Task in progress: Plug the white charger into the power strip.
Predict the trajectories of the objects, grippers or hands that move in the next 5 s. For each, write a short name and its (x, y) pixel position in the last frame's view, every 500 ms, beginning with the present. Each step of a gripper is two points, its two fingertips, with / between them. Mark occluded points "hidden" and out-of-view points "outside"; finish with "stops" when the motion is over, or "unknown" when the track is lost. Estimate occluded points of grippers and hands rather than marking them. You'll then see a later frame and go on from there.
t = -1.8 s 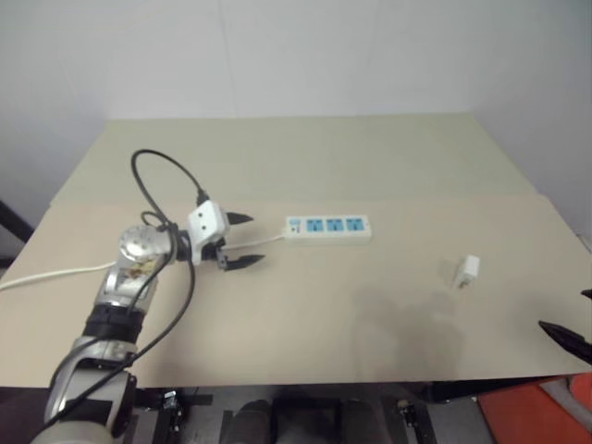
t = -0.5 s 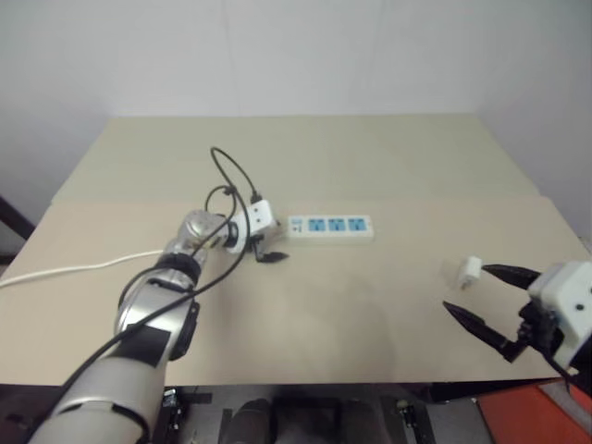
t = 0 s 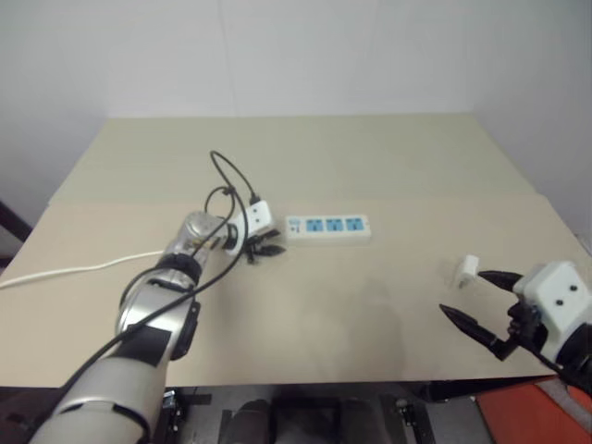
white power strip with blue sockets: (328, 229) (328, 232) (315, 240) (309, 247) (306, 250) (306, 250) (306, 250) (306, 250) (306, 250) (306, 248) (317, 264)
left gripper: (280, 232)/(286, 250) (279, 238)/(283, 244) (268, 253)/(272, 259) (264, 253)/(269, 267) (253, 232)/(263, 258) (257, 226)/(266, 258) (266, 234)/(274, 264) (270, 237)/(280, 267) (274, 240)/(284, 268) (273, 241)/(284, 268) (283, 252)/(290, 281)
right gripper: (438, 304)/(477, 273) (431, 304)/(468, 275) (428, 306)/(463, 277) (422, 304)/(454, 274) (418, 305)/(450, 274) (418, 303)/(450, 272) (420, 303)/(452, 271) (424, 306)/(456, 273) (425, 307)/(457, 274) (423, 306)/(455, 273) (433, 286)/(469, 261)

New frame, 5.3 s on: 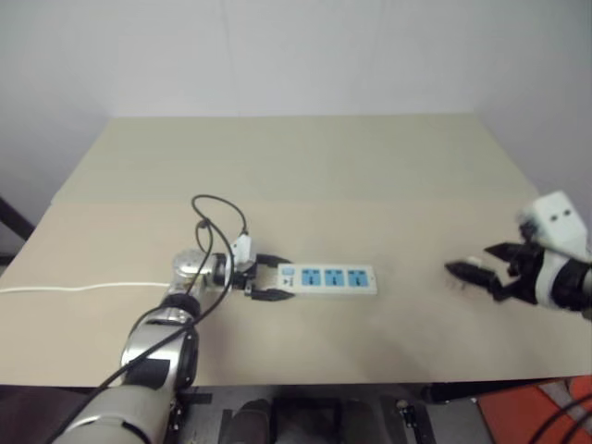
white power strip with blue sockets: (327, 280) (328, 281) (328, 281) (328, 281) (327, 281) (325, 280) (325, 280) (324, 282) (322, 286) (320, 288) (317, 288)
white charger: (471, 272) (471, 272) (470, 271) (470, 270) (470, 271) (470, 272) (442, 244) (368, 228) (325, 244) (314, 260) (304, 263)
left gripper: (292, 263)/(295, 295) (294, 264)/(297, 296) (293, 263)/(296, 296) (293, 263)/(295, 295) (292, 263)/(294, 295) (291, 264)/(293, 296) (289, 264)/(292, 296) (289, 265)/(291, 297) (288, 267)/(290, 300) (285, 270)/(287, 303) (282, 270)/(286, 303)
right gripper: (445, 265)/(484, 249) (465, 238)/(472, 233) (459, 245)/(467, 238) (455, 254)/(465, 244) (454, 258)/(463, 248) (454, 262)/(462, 253) (423, 234)/(432, 225) (350, 218)/(361, 208) (312, 236)/(319, 224) (301, 254)/(307, 241) (291, 257)/(296, 244)

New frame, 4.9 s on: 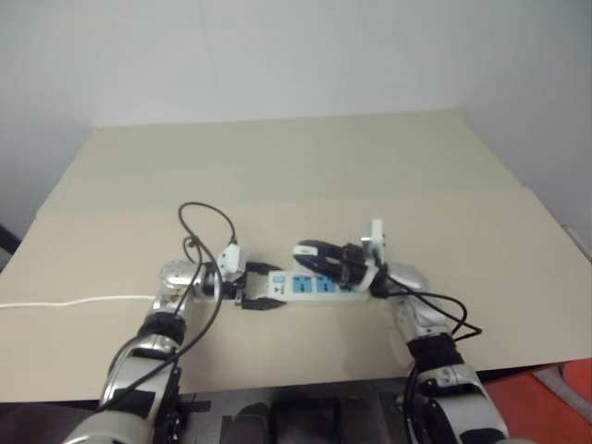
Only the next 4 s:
white charger: (305, 262) (298, 266) (301, 265) (301, 269) (297, 269) stops
right gripper: (292, 255)/(298, 242) (285, 262)/(290, 249) (288, 261)/(293, 247) (289, 268)/(292, 253) (286, 270)/(288, 255) (286, 272)/(288, 256) (284, 273)/(286, 257) (306, 277)/(311, 243) (322, 285)/(325, 250)

